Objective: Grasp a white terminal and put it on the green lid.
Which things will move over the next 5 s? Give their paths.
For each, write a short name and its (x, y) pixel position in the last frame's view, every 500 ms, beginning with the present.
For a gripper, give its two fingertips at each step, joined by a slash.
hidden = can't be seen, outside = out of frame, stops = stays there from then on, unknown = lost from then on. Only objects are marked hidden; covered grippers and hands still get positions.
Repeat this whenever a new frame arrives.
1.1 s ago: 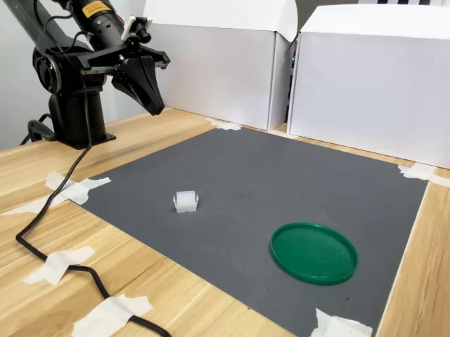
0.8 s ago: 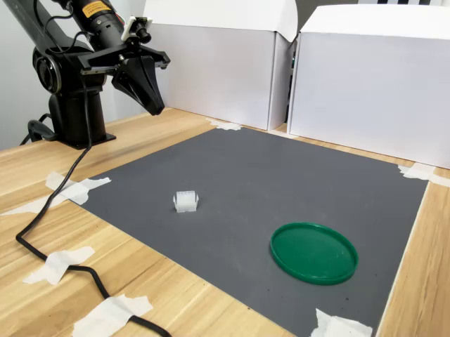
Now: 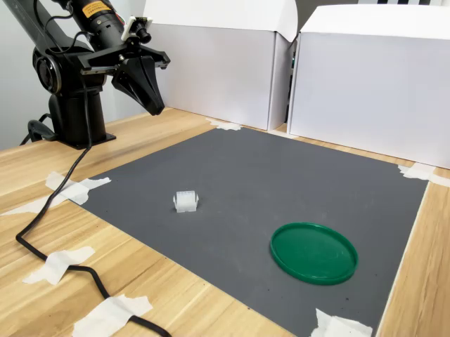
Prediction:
gripper: (159, 112)/(159, 112) (158, 105)/(158, 105) (170, 81)/(170, 81) (169, 88)/(169, 88) (172, 80)/(170, 81) (167, 93)/(158, 101) (170, 84)/(163, 86) (161, 129)/(151, 148) (184, 156)/(189, 180) (181, 175)/(188, 202) (178, 189)/(185, 215)

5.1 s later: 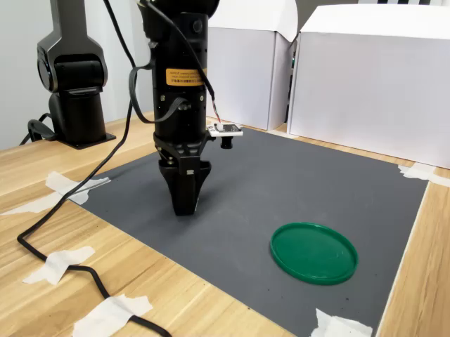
white terminal: (186, 201) (194, 195) (233, 161) (285, 173) (300, 206) (303, 237) (291, 237) stops
gripper: (178, 191)/(184, 214) (188, 199)/(189, 203) (222, 161)/(223, 165) (275, 179)/(277, 183) (306, 215)/(309, 220) (295, 221)/(302, 240) (301, 181)/(314, 206) (316, 27)/(316, 27) (233, 15)/(233, 15) (186, 44)/(186, 44) (172, 100)/(172, 100)

